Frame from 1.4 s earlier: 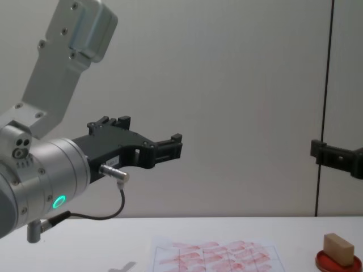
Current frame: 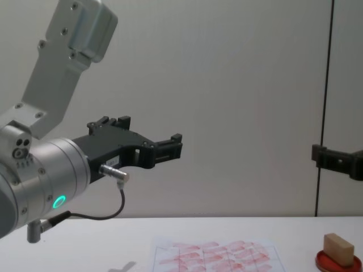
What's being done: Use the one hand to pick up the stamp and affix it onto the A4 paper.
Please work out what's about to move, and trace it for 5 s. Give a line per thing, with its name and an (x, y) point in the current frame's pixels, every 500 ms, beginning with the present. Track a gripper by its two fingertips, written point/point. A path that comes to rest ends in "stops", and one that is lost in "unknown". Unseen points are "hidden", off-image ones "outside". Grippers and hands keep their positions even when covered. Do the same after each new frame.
wooden block stamp: (339, 249) (339, 249) (339, 249) (339, 249) (339, 249) (338, 250) (339, 254) (343, 258) (314, 232) (286, 207) (254, 206)
right gripper: (316, 153)/(362, 142) (319, 179)/(362, 166) (323, 204)/(362, 191) (325, 221)/(358, 210) (327, 236)/(351, 228) (329, 249)/(345, 244) (330, 254)/(346, 249) (333, 258)/(350, 253) (306, 232)/(323, 227) (279, 205)/(296, 201) (248, 205)/(265, 199)

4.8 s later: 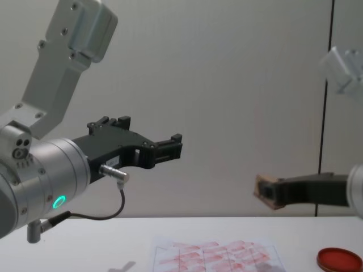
wooden block stamp: (269, 192) (244, 230) (234, 260) hidden hidden hidden hidden (293, 177) (310, 196) (339, 227) (344, 243)
right gripper: (263, 189)/(280, 185) (238, 229)/(255, 222) (229, 262)/(246, 258) outside outside outside outside (285, 176)/(303, 172) (303, 195)/(320, 191) (331, 228)/(348, 223) (332, 240)/(355, 234)

